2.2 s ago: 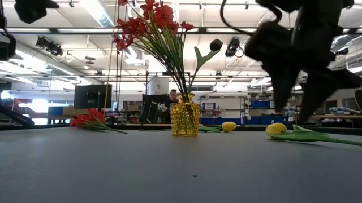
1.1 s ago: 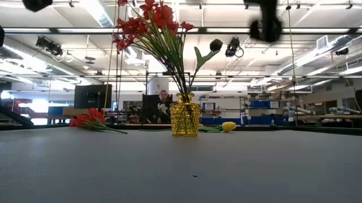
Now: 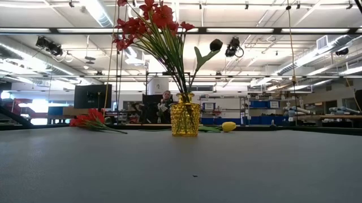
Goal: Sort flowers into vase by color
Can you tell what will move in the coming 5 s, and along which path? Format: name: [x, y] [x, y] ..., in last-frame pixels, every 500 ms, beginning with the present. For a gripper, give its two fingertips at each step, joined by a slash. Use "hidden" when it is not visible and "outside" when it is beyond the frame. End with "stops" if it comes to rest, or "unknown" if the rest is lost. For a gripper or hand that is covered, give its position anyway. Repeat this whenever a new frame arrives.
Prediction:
robot's left gripper: outside outside outside outside outside outside outside outside [69, 2]/outside [82, 30]/[87, 17] [86, 82]/[98, 78]
robot's right gripper: outside outside outside outside outside outside outside outside [200, 13]/[213, 23] [256, 28]/[264, 31] [271, 42]/[278, 45]

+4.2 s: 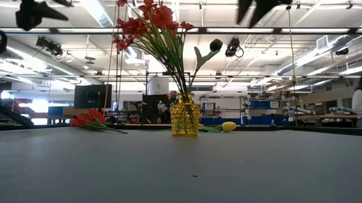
small red flower bunch: [93, 121] [93, 121] [93, 121] [95, 120] [100, 116] [105, 112] [106, 60] [105, 9] hidden hidden hidden
robot's left gripper: [70, 21]/[71, 8] [95, 45]/[103, 35] [84, 96]/[97, 95] [94, 112]/[106, 111] [91, 129]/[103, 128] [101, 124]/[102, 124] [109, 70]/[110, 70] outside outside outside outside
robot's right gripper: [237, 25]/[248, 30] [261, 34]/[268, 36] [280, 49]/[287, 51] [298, 63]/[305, 64] [303, 65]/[311, 66] [303, 64]/[310, 66] [290, 60]/[299, 64] [245, 43]/[256, 54] [251, 56]/[269, 66] [258, 48]/[279, 60] [255, 44]/[275, 56]

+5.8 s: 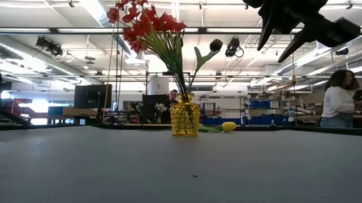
robot's left gripper: outside outside outside outside outside outside outside outside [62, 1]/outside [84, 28]/[81, 14] [94, 58]/[95, 46]
robot's right gripper: [260, 50]/[280, 62] [260, 51]/[281, 62] [269, 55]/[293, 64] [275, 56]/[300, 64] [282, 57]/[308, 64] [284, 58]/[311, 66] [283, 60]/[310, 67] [251, 75]/[269, 82] [249, 93]/[259, 95] [241, 93]/[247, 96] [239, 107]/[242, 108]

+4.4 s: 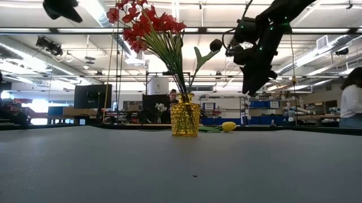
yellow tulip: [208, 129] [208, 129] [208, 129] [215, 125] [247, 104] [280, 83] [305, 67] hidden hidden hidden hidden
robot's left gripper: [81, 23]/[77, 8] [94, 52]/[94, 40] [88, 82]/[90, 73] [82, 90]/[86, 81] [83, 90]/[86, 82] [79, 83]/[80, 76] [69, 59]/[58, 44] [48, 12]/outside outside outside outside
robot's right gripper: [243, 93]/[249, 95] [238, 105]/[242, 106] [226, 106]/[229, 106] [218, 129]/[221, 129] [227, 132]/[227, 132] [249, 108]/[251, 109] [336, 34]/[340, 36] outside outside outside outside

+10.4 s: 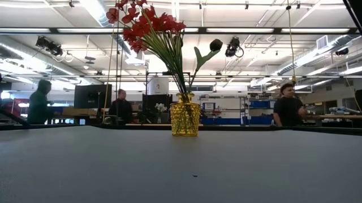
robot's right gripper: outside outside outside outside outside outside outside outside/[153, 5] outside/[152, 8] outside/[148, 6] outside/[147, 6]

